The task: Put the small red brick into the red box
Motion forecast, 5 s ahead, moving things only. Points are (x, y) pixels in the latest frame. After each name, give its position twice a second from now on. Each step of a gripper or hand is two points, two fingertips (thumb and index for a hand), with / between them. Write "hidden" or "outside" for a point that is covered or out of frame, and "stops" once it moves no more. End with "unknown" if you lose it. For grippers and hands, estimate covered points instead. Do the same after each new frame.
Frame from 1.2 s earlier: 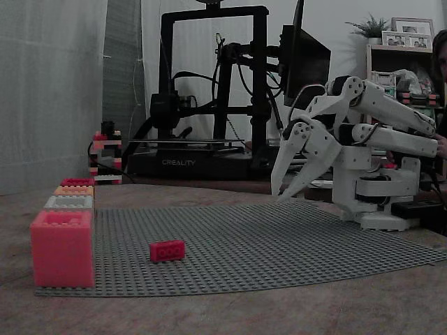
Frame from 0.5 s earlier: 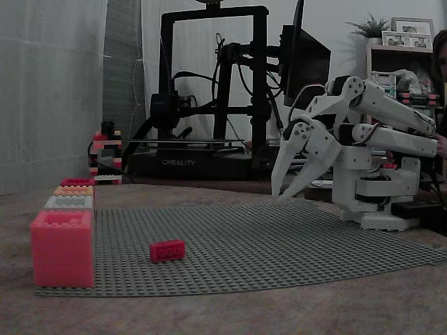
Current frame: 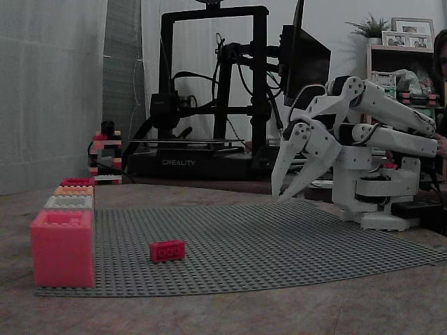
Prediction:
small red brick: (167, 251) (167, 251) (167, 251) (167, 251) (167, 251) (167, 251) (166, 250) (162, 245) (140, 198) (98, 126) (84, 117)
human hand: (434, 139)/(431, 143) (431, 129)/(428, 133) (419, 109)/(416, 114) (411, 104)/(408, 110) (407, 104)/(405, 110) (404, 105)/(403, 110) (402, 105)/(402, 111) (403, 105)/(402, 111) (406, 104)/(404, 110) (405, 104)/(403, 109) (404, 102)/(399, 109)
gripper: (278, 200)/(278, 200) (262, 180)/(262, 180) (213, 161)/(212, 160) (196, 188)/(198, 188) (183, 220)/(187, 222) (170, 237)/(174, 239) (163, 254)/(167, 257) (165, 256)/(166, 256) (141, 208)/(138, 205) (86, 127)/(83, 121) (79, 116)/(76, 112)

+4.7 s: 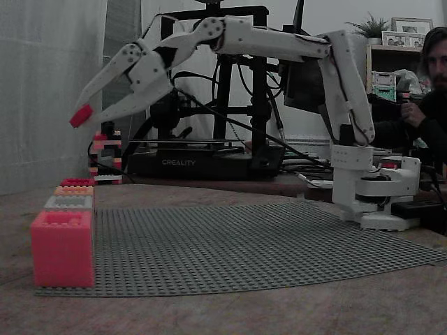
small red brick: (81, 116) (85, 117) (93, 146) (91, 167) hidden hidden hidden hidden hidden hidden hidden
human hand: (404, 104)/(401, 110) (404, 101)/(398, 108) (401, 105)/(396, 111) (399, 105)/(393, 112) (398, 106)/(391, 113) (410, 102)/(405, 107) (428, 117)/(424, 121) (437, 132)/(433, 136) (438, 138)/(435, 142) (438, 138)/(434, 142) (432, 150)/(427, 154)
gripper: (78, 122)/(75, 117) (84, 126)/(82, 122) (93, 148)/(90, 144) (89, 174)/(86, 171) (82, 175)/(77, 166) (87, 147)/(87, 147) (185, 146)/(185, 146) (263, 193)/(263, 193) (278, 202)/(278, 202) stops

